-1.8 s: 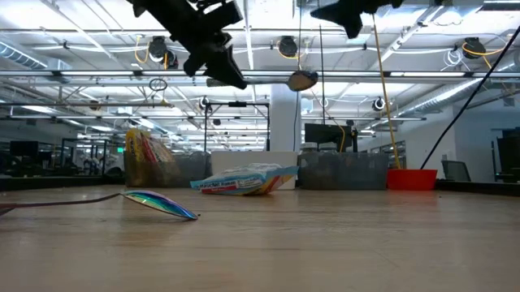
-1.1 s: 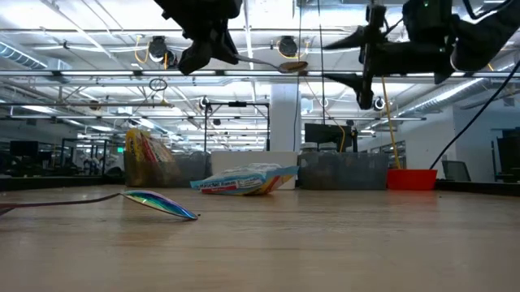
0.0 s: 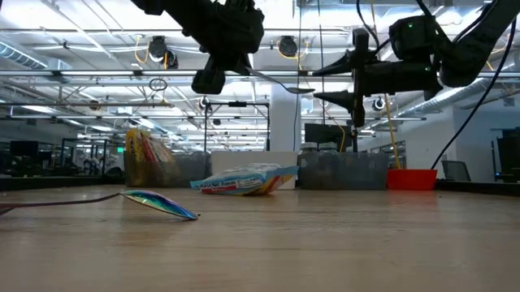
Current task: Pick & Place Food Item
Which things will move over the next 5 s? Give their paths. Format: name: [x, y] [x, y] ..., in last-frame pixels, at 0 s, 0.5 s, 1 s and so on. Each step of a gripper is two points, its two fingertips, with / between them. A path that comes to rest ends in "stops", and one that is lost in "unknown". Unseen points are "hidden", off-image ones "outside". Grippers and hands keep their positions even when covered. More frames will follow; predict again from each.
grey-handled metal spoon: [268, 79] [271, 75] [274, 76] [278, 69] [279, 51] [280, 34] [289, 56] [288, 79] [274, 79] [272, 75] [272, 75]
robot's left gripper: [251, 69]/[250, 72] [255, 65]/[254, 69] [255, 66]/[254, 69] [263, 53]/[261, 64] [259, 27]/[262, 43] [239, 35]/[244, 52] [234, 22]/[238, 29] [237, 48]/[240, 57] [266, 65]/[267, 78] stops
robot's right gripper: [312, 76]/[313, 95] [312, 82]/[314, 97] [313, 89]/[313, 90] [313, 90]/[313, 90] [313, 85]/[313, 85] [315, 64]/[315, 64] [326, 67]/[326, 67] [323, 84]/[323, 84] [317, 77]/[317, 77] stops

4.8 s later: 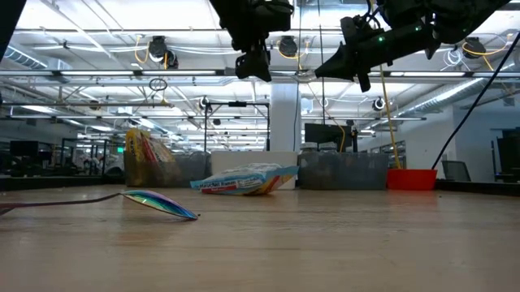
grey-handled metal spoon: [272, 75] [272, 75] [272, 74] [272, 73] [272, 71] [271, 68] [270, 68] [264, 74] [257, 95] [257, 111] [256, 126]
robot's left gripper: [268, 64]/[270, 79] [269, 67]/[270, 76] [270, 71]/[270, 71] [271, 67]/[272, 71] [269, 64]/[272, 76] [270, 67]/[271, 73] [271, 68]/[271, 71] [270, 70]/[270, 72] [253, 104]/[253, 105] [254, 128]/[255, 128] [261, 129]/[262, 129]
robot's right gripper: [316, 74]/[316, 74] [316, 74]/[316, 74] [316, 73]/[316, 73] [316, 73]/[316, 73] [314, 67]/[314, 67] [314, 68]/[314, 68] [314, 68]/[314, 68] [311, 57]/[312, 61] [312, 49]/[315, 60] [315, 54]/[318, 64] [343, 70]/[344, 81]

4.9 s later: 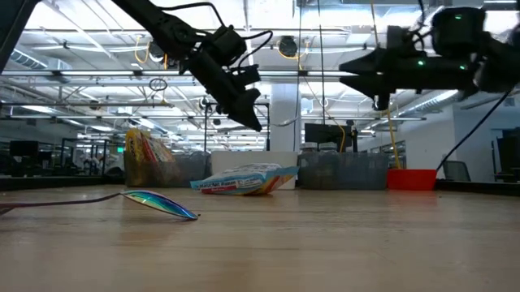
grey-handled metal spoon: [257, 123] [254, 139] [252, 149] hidden hidden hidden hidden hidden hidden hidden hidden
robot's left gripper: [260, 129]/[261, 129] [262, 145]/[263, 145] [255, 159]/[256, 159] [255, 167]/[257, 168] [250, 171]/[251, 171] [249, 171]/[250, 171] [249, 173]/[250, 173] [256, 161]/[262, 160] [262, 121]/[267, 118] [252, 94]/[254, 86] [213, 90]/[211, 80]
robot's right gripper: [336, 68]/[337, 79] [353, 64]/[352, 76] [353, 65]/[352, 77] [353, 65]/[352, 77] [353, 66]/[352, 77] [352, 67]/[352, 78] [352, 67]/[352, 78] [352, 67]/[352, 78] [351, 76]/[351, 86] [351, 79]/[351, 89] [350, 80]/[351, 90]

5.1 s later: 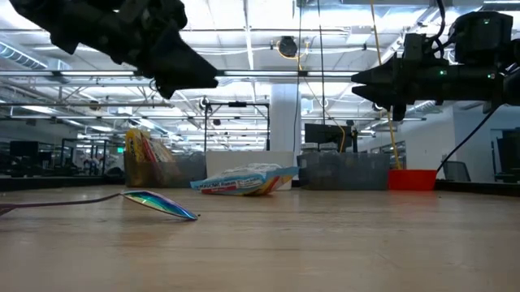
blue and yellow ramen packet: [246, 180] [246, 180] [246, 180] [246, 180] [246, 180] [246, 180] [264, 162] [282, 143] [296, 127] [293, 119] [283, 113]
robot's left gripper: [217, 85]/[216, 75] [232, 90]/[237, 80] [234, 116]/[241, 108] [236, 114]/[240, 108] [237, 113]/[241, 104] [237, 114]/[241, 105] [237, 114]/[241, 105] [249, 93]/[252, 86] [253, 40]/[259, 26] [258, 77]/[260, 65] [259, 103]/[260, 103]
robot's right gripper: [350, 80]/[351, 90] [350, 82]/[351, 92] [345, 79]/[346, 93] [314, 128]/[310, 118] [296, 176]/[287, 156] [290, 178]/[285, 165] [287, 171]/[287, 170] [294, 117]/[294, 117] [287, 87]/[287, 87] [282, 83]/[282, 83] [277, 75]/[277, 75]

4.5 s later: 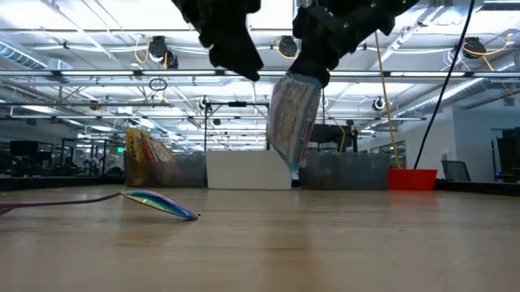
blue and yellow ramen packet: [293, 119] [283, 113] [278, 109] [283, 106] [286, 101] [293, 98] [299, 94] [306, 92] [300, 117] [286, 154] [262, 159]
robot's left gripper: [258, 77]/[260, 65] [259, 103]/[260, 103] [290, 70]/[288, 68] [303, 45]/[294, 62] [303, 22]/[289, 32] [305, 28]/[288, 40] [307, 31]/[290, 40] [310, 38]/[292, 47] [312, 37]/[299, 44] [259, 72]/[258, 57] [238, 134]/[241, 127]
robot's right gripper: [282, 83]/[282, 83] [277, 75]/[277, 75] [274, 81]/[274, 81] [272, 72]/[272, 72] [276, 73]/[276, 73] [283, 60]/[283, 60] [286, 57]/[286, 57] [293, 55]/[293, 55] [292, 66]/[292, 66] [302, 135]/[302, 135] [282, 152]/[282, 152]

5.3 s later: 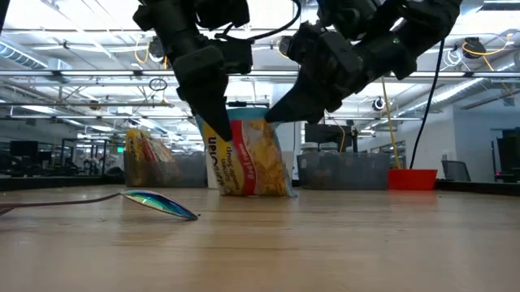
blue and yellow ramen packet: [246, 153] [248, 162] [249, 171] [250, 178] [250, 178] [250, 178] [250, 178] [251, 173] [252, 167] [231, 79] [182, 38]
robot's left gripper: [228, 143]/[228, 138] [238, 131]/[235, 130] [237, 124]/[234, 123] [244, 64]/[247, 62] [269, 100]/[279, 104] [259, 134]/[266, 151] [245, 162]/[250, 185] [249, 159]/[254, 177] [252, 160]/[252, 161] [232, 50]/[232, 50] [178, 21]/[178, 21]
robot's right gripper: [265, 121]/[265, 122] [261, 117]/[261, 118] [273, 134]/[272, 136] [297, 137]/[292, 135] [337, 112]/[332, 114] [344, 103]/[342, 107] [343, 105]/[341, 109] [343, 105]/[341, 109] [343, 106]/[341, 110] [342, 115]/[340, 118] [342, 117]/[341, 121]

